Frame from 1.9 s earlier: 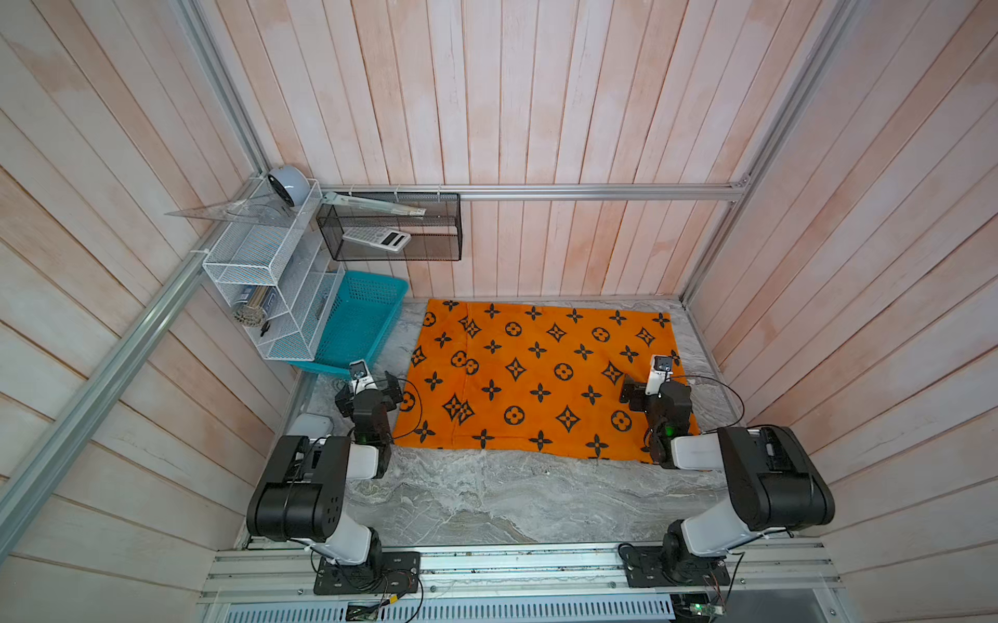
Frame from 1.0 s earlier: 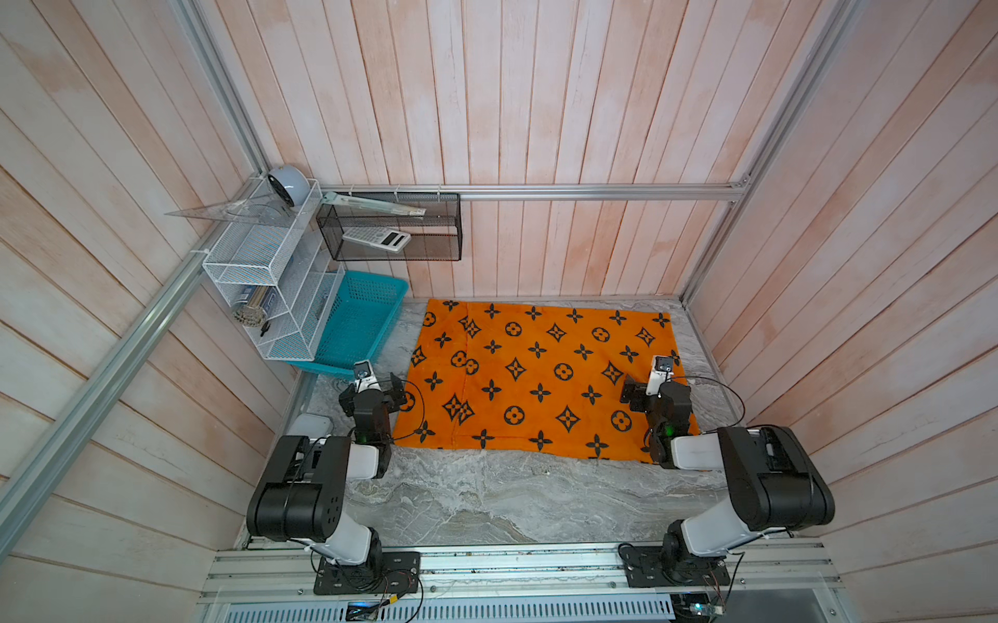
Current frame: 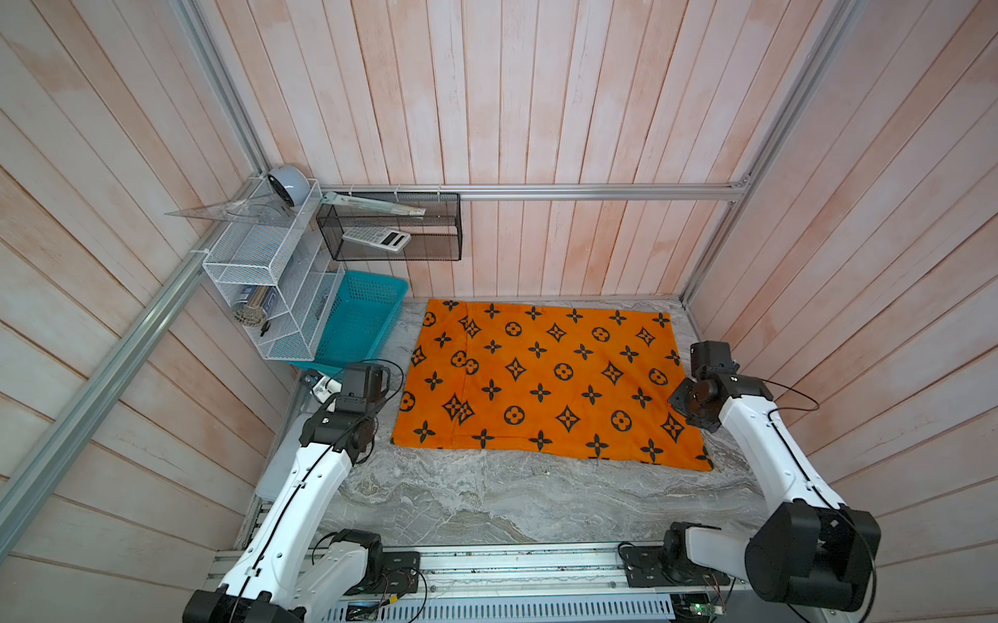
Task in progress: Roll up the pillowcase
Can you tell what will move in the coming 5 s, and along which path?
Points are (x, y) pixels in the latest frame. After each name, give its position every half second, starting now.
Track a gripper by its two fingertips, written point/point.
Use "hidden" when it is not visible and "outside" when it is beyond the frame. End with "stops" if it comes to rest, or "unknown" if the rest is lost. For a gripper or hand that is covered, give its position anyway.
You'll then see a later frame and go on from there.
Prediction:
orange patterned pillowcase: (549, 383) (549, 383) (549, 383) (549, 383) (549, 383) (549, 383) (550, 385) (550, 385) (550, 387) (551, 383) (554, 359)
robot's left gripper: (355, 403)/(355, 403) (375, 450)/(381, 438) (392, 442)/(397, 429) (395, 443)/(403, 426) (391, 450)/(402, 429) (395, 447)/(405, 428) (400, 448)/(405, 440) (401, 445)/(404, 440) (402, 443)/(404, 439) (398, 427)/(399, 425) (409, 351)/(410, 350)
robot's right gripper: (687, 408)/(694, 413) (668, 436)/(687, 452) (668, 435)/(689, 454) (668, 430)/(689, 450) (669, 429)/(691, 451) (673, 429)/(695, 451) (689, 443)/(709, 467) (697, 451)/(712, 475) (703, 466)/(707, 472) (711, 450)/(711, 452) (708, 371)/(709, 372)

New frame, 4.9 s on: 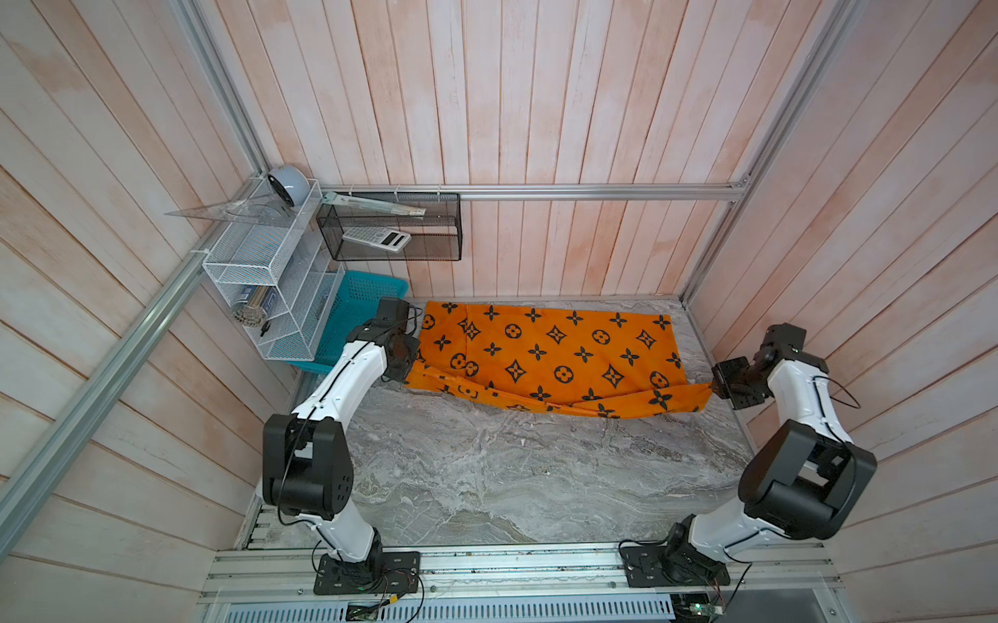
orange patterned pillowcase: (554, 361) (554, 347) (552, 340) (552, 336) (551, 338) (550, 340) (547, 350) (537, 372) (523, 387) (517, 392) (508, 395)
robot's left gripper: (406, 362)/(407, 360) (416, 322)/(417, 321) (422, 297)/(422, 296) (425, 290)/(426, 289) (419, 293)/(430, 265) (468, 298)/(468, 298) (482, 347)/(482, 346) (440, 381)/(440, 380) (489, 329)/(490, 329) (540, 404)/(541, 404) (501, 404)/(502, 404)
robot's right gripper: (713, 388)/(713, 389) (700, 334)/(700, 335) (690, 318)/(690, 320) (684, 309)/(684, 310) (679, 300)/(681, 316) (650, 328)/(650, 329) (616, 366)/(617, 366) (603, 421)/(604, 421) (658, 411)/(658, 412) (669, 423)/(681, 437) (639, 425)/(652, 436)

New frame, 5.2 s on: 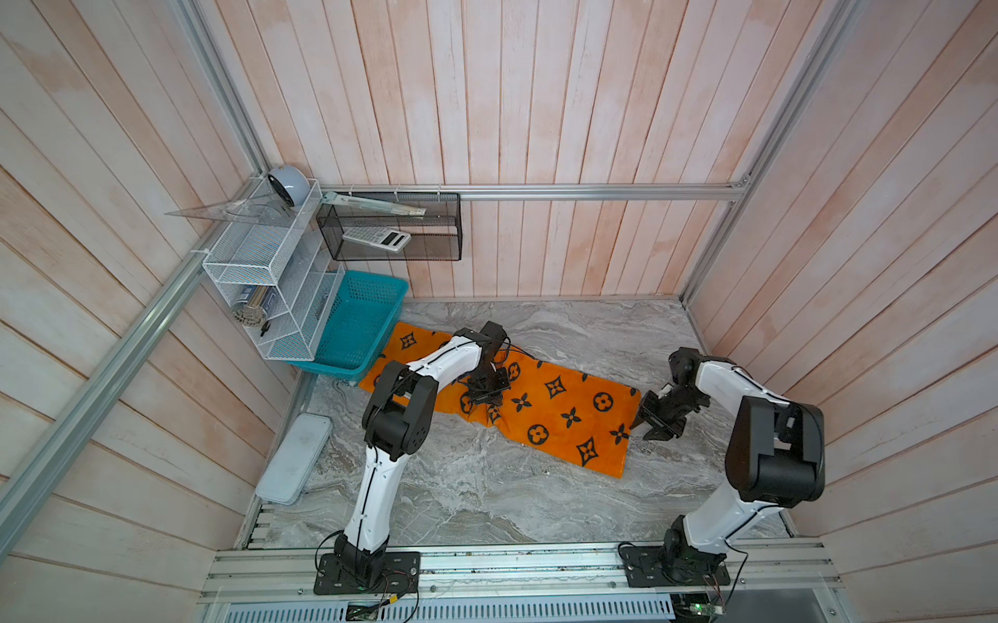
robot's left gripper: (499, 404)/(500, 404) (500, 404)/(500, 404) (490, 400)/(516, 392) (487, 391)/(521, 379) (484, 400)/(517, 388) (480, 399)/(513, 386) (482, 399)/(516, 386) (518, 394)/(556, 391) (537, 423)/(571, 431) (521, 438)/(550, 447) (502, 405)/(535, 406)
robot's right gripper: (631, 428)/(644, 438) (620, 440)/(627, 445) (623, 441)/(624, 441) (619, 424)/(621, 424) (592, 417)/(594, 417) (568, 416)/(575, 417) (559, 415)/(573, 421) (582, 397)/(597, 406) (604, 412)/(620, 423) (587, 423)/(603, 433) (591, 432)/(592, 433)

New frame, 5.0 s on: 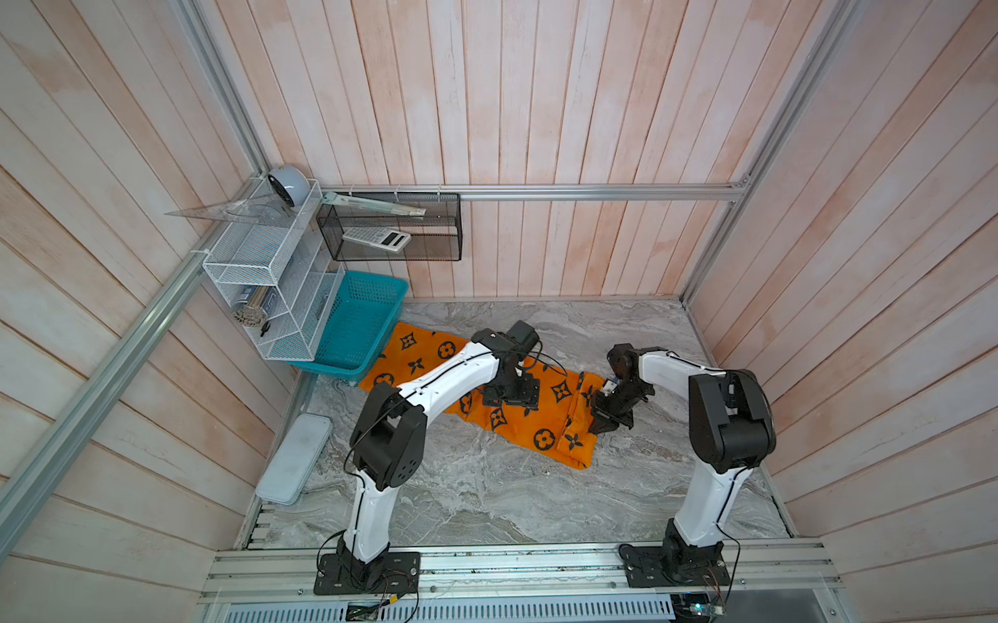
orange patterned pillowcase: (490, 392) (495, 395) (498, 397) (491, 394) (487, 394) (486, 394) (484, 396) (482, 396) (497, 401) stops
robot's left gripper: (502, 405)/(535, 406) (488, 404)/(520, 403) (480, 403)/(510, 401) (477, 408)/(508, 405) (484, 411)/(515, 407) (529, 414)/(560, 420) (510, 444)/(539, 453) (505, 442)/(537, 449) (474, 404)/(510, 397) (471, 422)/(506, 416) (468, 422)/(503, 416)
robot's right gripper: (591, 432)/(592, 433) (624, 435)/(625, 435) (590, 424)/(592, 425) (554, 418)/(560, 418) (538, 423)/(554, 426) (581, 394)/(599, 405) (571, 422)/(591, 435) (561, 430)/(567, 434) (601, 442)/(604, 444) (584, 436)/(600, 440) (559, 420)/(576, 422)

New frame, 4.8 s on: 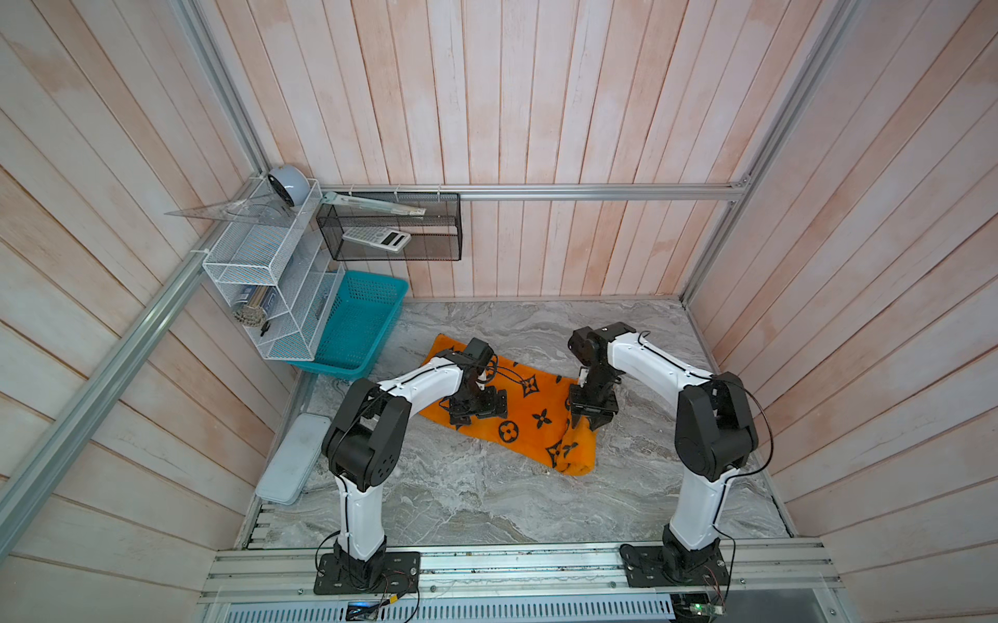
robot's left gripper: (471, 423)/(506, 416) (466, 419)/(501, 411) (489, 429)/(525, 426) (495, 438)/(530, 438) (494, 442)/(526, 444) (493, 444)/(525, 445) (480, 425)/(515, 417) (463, 414)/(496, 403) (463, 416)/(496, 407) (461, 421)/(494, 412) (451, 433)/(486, 421)
robot's right gripper: (573, 427)/(591, 430) (536, 417)/(553, 418) (525, 418)/(542, 420) (525, 415)/(542, 420) (563, 376)/(580, 389) (548, 424)/(566, 434) (558, 433)/(560, 434) (597, 448)/(603, 450) (569, 431)/(587, 434) (529, 419)/(547, 420) (501, 424)/(518, 426)

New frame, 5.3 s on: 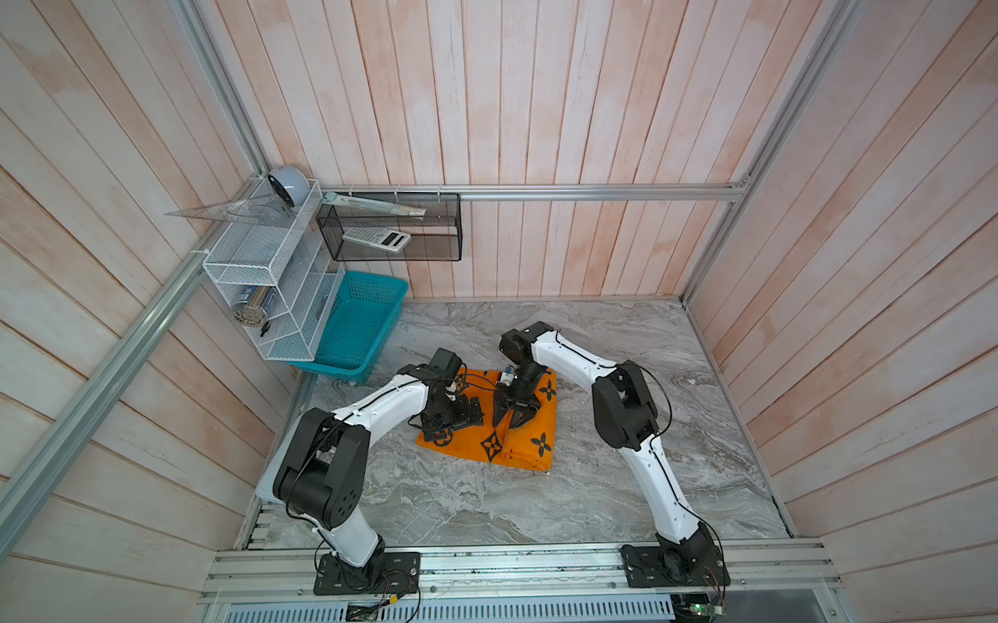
robot's left gripper: (447, 436)/(482, 424) (462, 433)/(499, 424) (505, 408)/(544, 410) (478, 434)/(512, 442) (465, 435)/(499, 438) (465, 438)/(500, 434) (451, 416)/(482, 399) (459, 435)/(490, 419) (443, 438)/(474, 418) (434, 432)/(465, 411) (432, 429)/(463, 408)
robot's right gripper: (493, 427)/(509, 430) (509, 397)/(524, 404) (559, 382)/(573, 393) (566, 398)/(582, 411) (535, 413)/(555, 423) (531, 425)/(532, 425) (560, 427)/(562, 428) (544, 414)/(558, 419) (508, 413)/(523, 416) (468, 412)/(482, 415) (457, 405)/(471, 412)

